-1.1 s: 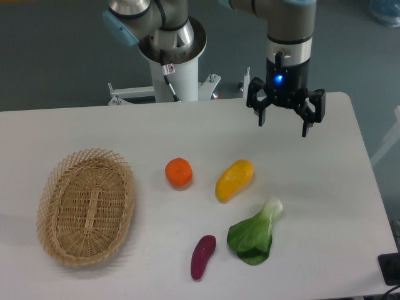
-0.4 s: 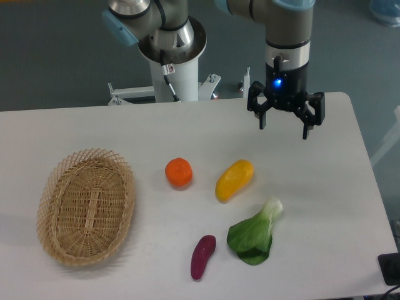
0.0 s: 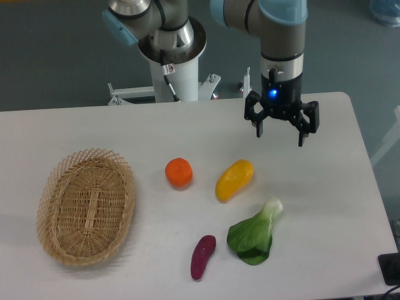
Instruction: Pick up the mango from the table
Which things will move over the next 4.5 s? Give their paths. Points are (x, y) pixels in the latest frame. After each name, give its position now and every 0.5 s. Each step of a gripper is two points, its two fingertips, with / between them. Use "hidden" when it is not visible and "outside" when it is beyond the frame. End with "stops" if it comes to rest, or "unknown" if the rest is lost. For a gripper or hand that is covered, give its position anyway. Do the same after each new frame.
yellow mango: (234, 180) (234, 180) (234, 180) (234, 180) (234, 181) (233, 182) (233, 182) (239, 190) (248, 195) (252, 196)
gripper: (299, 143)/(261, 135) (292, 160)/(258, 148) (276, 167)/(245, 153) (255, 169)/(227, 154) (252, 176)/(225, 160) (249, 180)/(225, 165) (246, 179)/(230, 170) (251, 189)/(234, 181) (266, 189)/(244, 183) (268, 189)/(245, 184)

